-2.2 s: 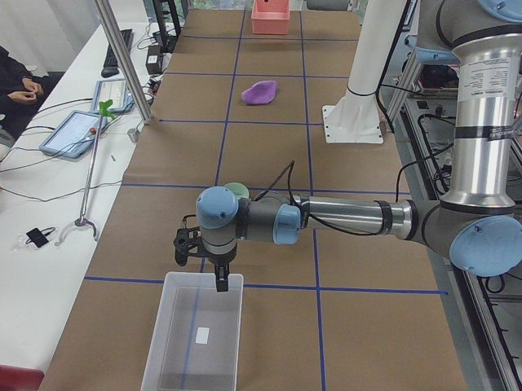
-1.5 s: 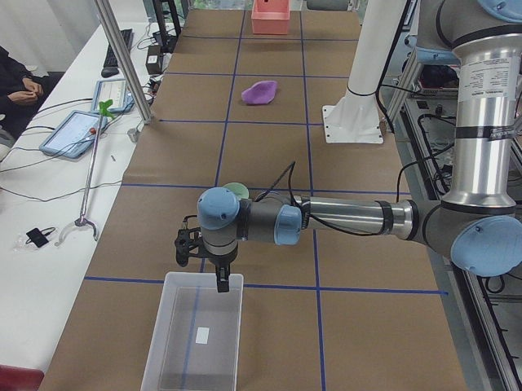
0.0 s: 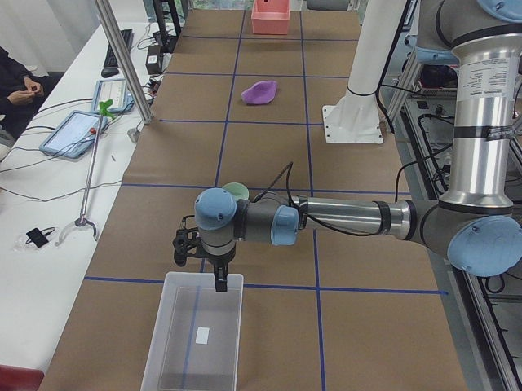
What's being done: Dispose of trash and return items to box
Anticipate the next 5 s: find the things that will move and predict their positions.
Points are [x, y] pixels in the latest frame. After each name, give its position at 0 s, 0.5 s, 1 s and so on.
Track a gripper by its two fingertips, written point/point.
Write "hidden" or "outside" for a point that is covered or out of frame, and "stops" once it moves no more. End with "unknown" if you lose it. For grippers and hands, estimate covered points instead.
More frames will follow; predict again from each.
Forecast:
robot's left gripper: [221, 286]/[222, 256] [219, 284]/[220, 253] [216, 282]/[218, 251] [214, 280]/[217, 251] [216, 286]/[218, 256] [213, 275]/[213, 245] [220, 243]/[215, 217] [243, 238]/[238, 213] [262, 235]/[256, 211] [277, 234]/[269, 212] [280, 237]/[272, 215]

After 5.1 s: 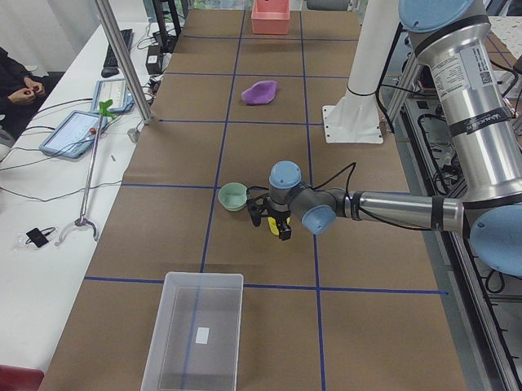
yellow cup: [279, 222] [279, 222] [279, 222] [279, 222] [277, 219] [275, 215] [273, 211] [254, 214] [225, 230] [201, 257] [188, 287]
robot's left gripper: [280, 238]/[272, 216] [282, 241]/[275, 219] [284, 239]/[278, 219] [281, 238]/[277, 224] [279, 229]/[279, 228] [279, 220]/[279, 219] [275, 219]/[274, 218] [262, 221]/[262, 220] [229, 232]/[229, 231] [196, 276]/[196, 275] [185, 303]/[185, 302]

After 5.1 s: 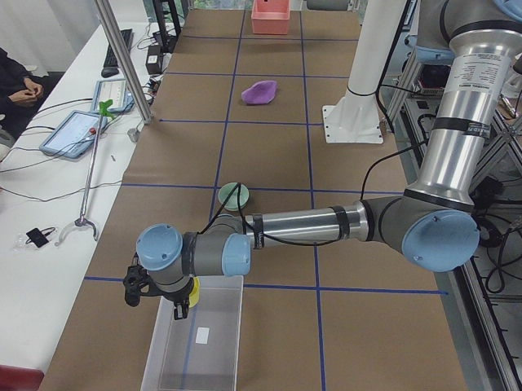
yellow cup: [186, 292] [197, 293] [207, 294] [213, 297] [215, 301] stops
robot's left gripper: [185, 304]/[185, 303] [197, 305]/[197, 304] [207, 304]/[207, 303] [213, 307]/[213, 306] [215, 310]/[215, 310] [216, 320]/[216, 302] [205, 305]/[206, 275] [199, 260]/[197, 232] [200, 232]/[195, 207] [201, 223]/[196, 198] [199, 218]/[195, 194]
robot's right gripper: [266, 5]/outside [265, 5]/outside [265, 5]/outside [265, 6]/outside [265, 6]/outside [265, 6]/outside [265, 6]/outside [264, 7]/[265, 2] [257, 27]/[259, 21] [256, 53]/[256, 47] [255, 75]/[253, 68]

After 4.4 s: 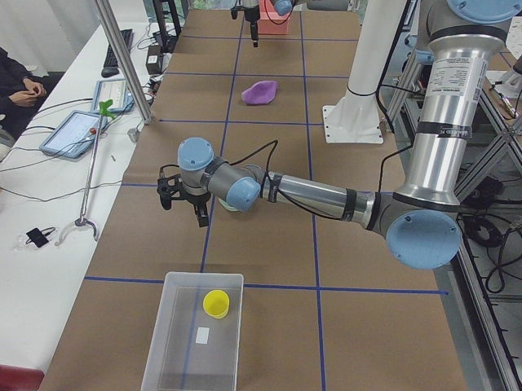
light green bowl: [233, 196] [233, 196] [233, 196] [233, 196] [233, 196] [233, 196] [233, 196] [233, 196] [232, 186] [231, 168] [220, 163]
purple cloth: [259, 93] [259, 93] [259, 93] [259, 94] [258, 94] [252, 76] [248, 57] [246, 40] [248, 25] [253, 13] [258, 5]
robot's left gripper: [201, 224]/[196, 199] [200, 219]/[195, 194] [199, 218]/[194, 194] [201, 218]/[197, 194] [207, 217]/[203, 195] [221, 214]/[219, 193] [232, 222]/[230, 201] [238, 221]/[236, 202] [238, 206]/[238, 205] [242, 185]/[242, 185] [229, 168]/[229, 168]
robot's right gripper: [255, 49]/[256, 43] [255, 70]/[253, 63] [260, 92]/[258, 86] [264, 98]/[262, 91] [260, 93]/[259, 92] [254, 71]/[254, 71] [244, 42]/[245, 42] [245, 28]/[245, 28] [245, 20]/[246, 20] [250, 4]/[250, 4] outside

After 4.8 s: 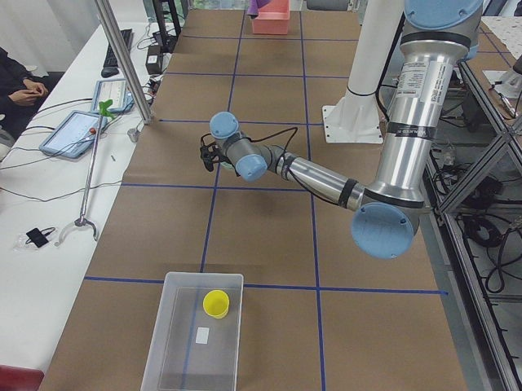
light green bowl: [230, 157] [203, 172] [178, 189] [174, 228] [170, 267] hidden hidden hidden hidden [209, 340] [210, 346]
purple cloth: [257, 5] [260, 4] [263, 4] [265, 9] [267, 14] stops
robot's left gripper: [238, 171]/[238, 171] [208, 180]/[208, 180] [177, 209]/[177, 208] [161, 244]/[161, 243] [162, 292]/[162, 291] [186, 334]/[186, 334] [196, 352]/[195, 351] [205, 356]/[205, 355] [213, 352]/[212, 351] [218, 357]/[218, 356] [216, 362]/[213, 356]
robot's right gripper: outside outside outside outside outside [257, 2]/outside [258, 8]/[259, 3] [262, 15]/[262, 10] stops

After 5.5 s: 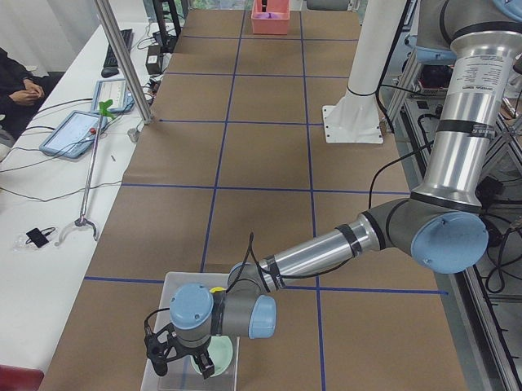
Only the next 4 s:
robot's left gripper: [198, 366]/[185, 334] [174, 316]/[167, 282] [198, 297]/[196, 265] [208, 283]/[209, 253] [210, 280]/[211, 251] [213, 281]/[213, 252] [220, 283]/[221, 254] stops
robot's right gripper: [264, 15]/[265, 9] [268, 11]/[269, 4] [270, 9]/[271, 1] [274, 6]/outside stops

